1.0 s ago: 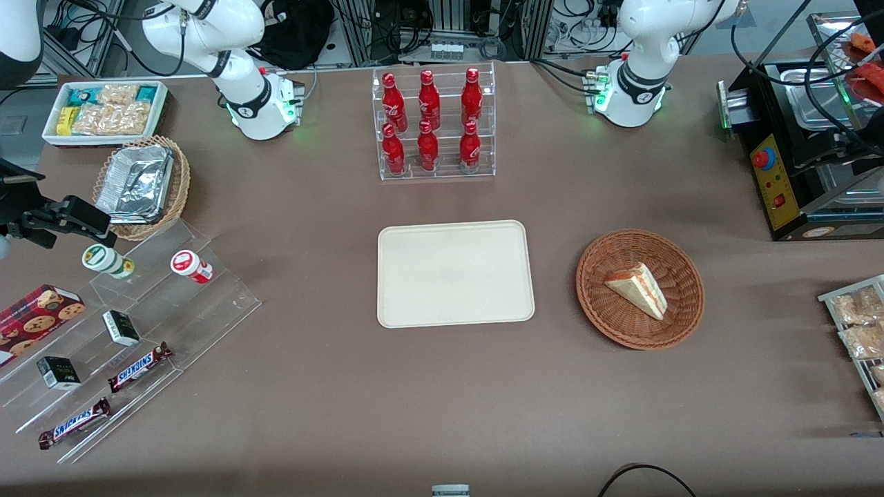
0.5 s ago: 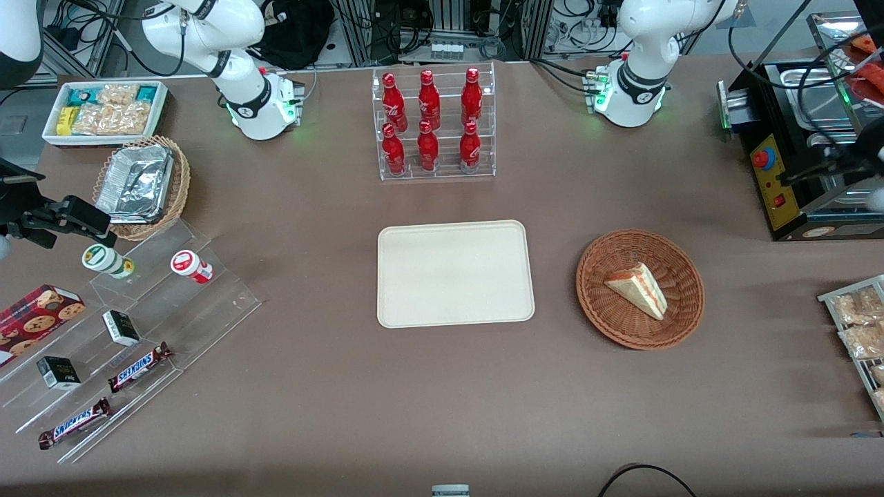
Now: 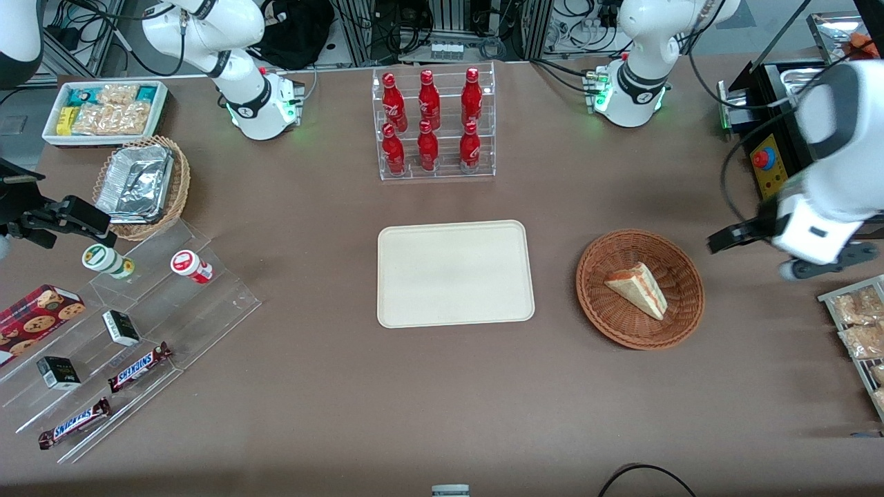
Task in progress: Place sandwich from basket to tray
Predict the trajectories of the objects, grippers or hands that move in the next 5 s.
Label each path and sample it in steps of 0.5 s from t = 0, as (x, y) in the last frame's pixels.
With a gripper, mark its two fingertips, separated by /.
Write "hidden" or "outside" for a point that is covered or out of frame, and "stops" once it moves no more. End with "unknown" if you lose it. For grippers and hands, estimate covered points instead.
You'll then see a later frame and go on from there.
triangular sandwich: (638, 290) (638, 290) (638, 290) (638, 290) (639, 290) (639, 287) (609, 264) (531, 249) (476, 251) (459, 254) (456, 258)
gripper: (712, 248)/(756, 234) (654, 260)/(679, 232) (643, 276)/(662, 247) (633, 285)/(651, 257) (629, 288)/(643, 266) (640, 280)/(644, 274) (610, 246)/(615, 242) (512, 221)/(518, 219) (469, 230)/(475, 229) (456, 235)/(461, 234) (452, 240)/(461, 239)

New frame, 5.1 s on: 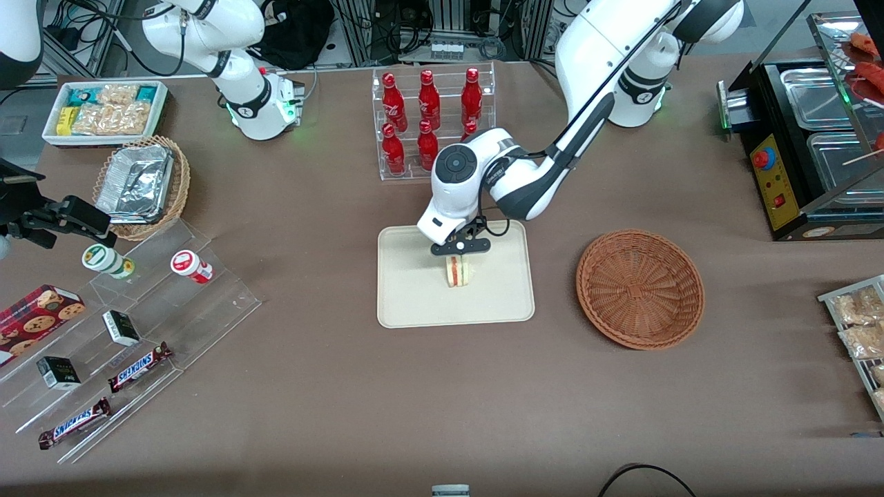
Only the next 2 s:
gripper: (450, 240)/(462, 239) (441, 236)/(477, 228) (515, 224)/(556, 203) (622, 186)/(671, 168) (718, 155)/(774, 147)

